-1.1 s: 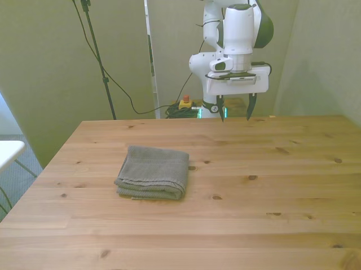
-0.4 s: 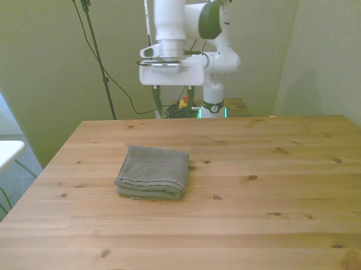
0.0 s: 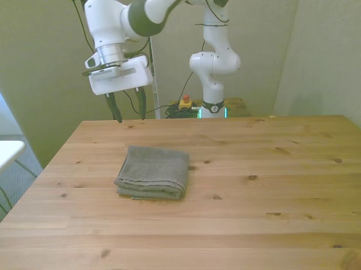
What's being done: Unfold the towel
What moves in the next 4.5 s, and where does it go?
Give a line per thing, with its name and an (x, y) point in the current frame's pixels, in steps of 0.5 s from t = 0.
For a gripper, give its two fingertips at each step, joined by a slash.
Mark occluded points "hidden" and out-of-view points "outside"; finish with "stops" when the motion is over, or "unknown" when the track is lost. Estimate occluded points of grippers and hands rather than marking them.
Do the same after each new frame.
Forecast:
gray towel: (154, 172) (154, 172) (154, 172) (154, 172) (154, 172) (156, 171) (158, 170) (164, 170) (178, 172) (191, 173)
gripper: (122, 119)/(143, 117) (117, 142)/(134, 134) (126, 147)/(143, 138) (127, 151)/(144, 143) (130, 154)/(145, 147) (135, 154)/(143, 150) (137, 146)/(138, 145) (167, 132)/(167, 132) (215, 133)/(215, 133) (237, 137)/(237, 137)

